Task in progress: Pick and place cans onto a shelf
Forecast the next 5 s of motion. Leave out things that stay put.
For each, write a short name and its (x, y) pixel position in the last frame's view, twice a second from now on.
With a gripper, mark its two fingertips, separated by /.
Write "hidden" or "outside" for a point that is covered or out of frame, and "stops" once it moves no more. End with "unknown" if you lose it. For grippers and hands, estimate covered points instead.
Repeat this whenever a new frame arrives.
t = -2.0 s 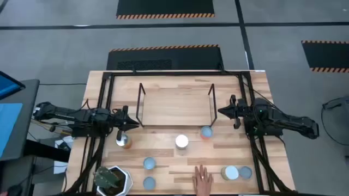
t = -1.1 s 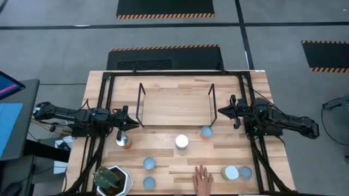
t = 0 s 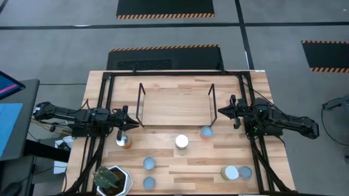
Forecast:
robot's left gripper: (139, 125)/(139, 126) (140, 119)/(140, 121) (126, 102)/(126, 105) (121, 107)/(122, 109) (117, 103)/(118, 105) (128, 101)/(128, 103) (137, 102)/(137, 104) (126, 106)/(126, 108) (120, 121)/(121, 123) (120, 128)/(121, 133) (121, 132)/(123, 137)
robot's right gripper: (218, 111)/(218, 110) (218, 111)/(218, 110) (225, 106)/(225, 104) (240, 108)/(240, 107) (240, 108)/(240, 107) (239, 108)/(239, 107) (233, 110)/(232, 108) (229, 111)/(228, 109) stops

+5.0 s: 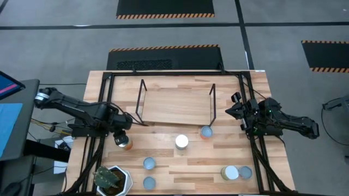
tall orange can: (124, 142) (128, 139) (151, 123) (169, 107) (172, 100) (161, 100) (157, 97) (154, 96) stops
robot's left gripper: (121, 132)/(123, 137) (127, 135)/(127, 135) (144, 121)/(144, 121) (166, 99)/(166, 99) (172, 93)/(172, 93) (157, 89)/(157, 89) (152, 89)/(152, 89) stops

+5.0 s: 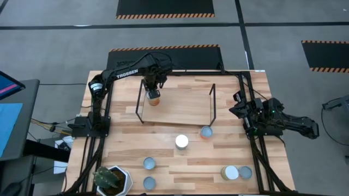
robot's left gripper: (150, 88)/(150, 90) (158, 84)/(159, 86) (166, 121)/(166, 125) (155, 129)/(155, 133) (163, 138)/(163, 142) (183, 130)/(183, 133) (182, 134)/(182, 138) (173, 132)/(173, 132) (162, 114)/(162, 114) (154, 107)/(154, 107) (153, 106)/(153, 106)
robot's right gripper: (230, 110)/(230, 109) (230, 110)/(230, 109) (231, 110)/(230, 109) (233, 116)/(232, 115) (233, 117)/(232, 116) stops

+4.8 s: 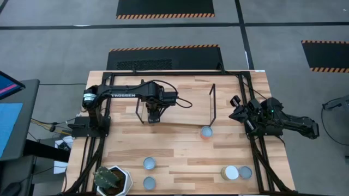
robot's left gripper: (153, 109)/(153, 109) (153, 105)/(153, 105) (151, 100)/(151, 102) (153, 119)/(153, 122) (151, 118)/(151, 120) (148, 117)/(148, 120) (153, 101)/(152, 104) (132, 85)/(133, 88) (129, 89)/(130, 92) (133, 89)/(134, 92) (133, 89)/(134, 91)
robot's right gripper: (231, 117)/(230, 116) (231, 118)/(230, 116) (231, 118)/(230, 117) (231, 118)/(230, 117) (231, 118)/(230, 117) (231, 118)/(230, 117) (250, 125)/(249, 123) (228, 128)/(227, 127) (225, 162)/(225, 162) (224, 166)/(224, 166) (215, 132)/(215, 132)

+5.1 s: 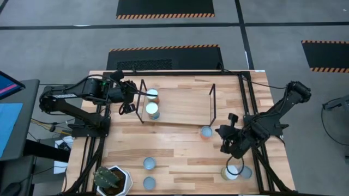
tall yellow-green can: (230, 173) (230, 173) (230, 173) (230, 173) (230, 173) (230, 173) (230, 173) (212, 156) (204, 149) (203, 148) (196, 144)
robot's left gripper: (134, 88)/(135, 91) (135, 87)/(136, 90) (135, 87)/(136, 90) (135, 88)/(136, 90) (135, 89)/(136, 92) (135, 89)/(136, 92) (135, 89)/(136, 91) (138, 88)/(139, 91) (140, 90)/(141, 93) stops
robot's right gripper: (214, 129)/(214, 129) (212, 121)/(212, 121) (213, 118)/(213, 118) (213, 116)/(213, 116) (213, 117)/(214, 117) (225, 151)/(225, 150) (247, 177)/(247, 177) (225, 163)/(225, 163) (249, 173)/(249, 173) (245, 171)/(245, 171) (213, 156)/(214, 155)

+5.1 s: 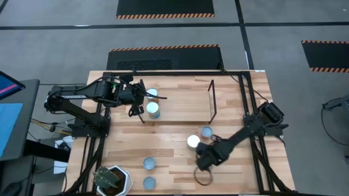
short silver can: (149, 163) (149, 163) (149, 163) (149, 163) (149, 163) (149, 163) (149, 160) (148, 157) (148, 154) stops
robot's left gripper: (142, 91)/(143, 93) (142, 94)/(143, 97) (157, 126)/(156, 128) (141, 117)/(141, 120) (126, 100)/(126, 104) (121, 102)/(121, 105) (124, 101)/(124, 104) (124, 99)/(124, 102) stops
robot's right gripper: (206, 152)/(206, 151) (212, 158)/(212, 158) (214, 144)/(214, 143) (183, 159)/(182, 158) (150, 168)/(150, 167) (142, 174)/(142, 173) (147, 172)/(147, 172) (145, 180)/(144, 179) (146, 187)/(146, 186) (150, 185)/(150, 184) (153, 176)/(152, 175)

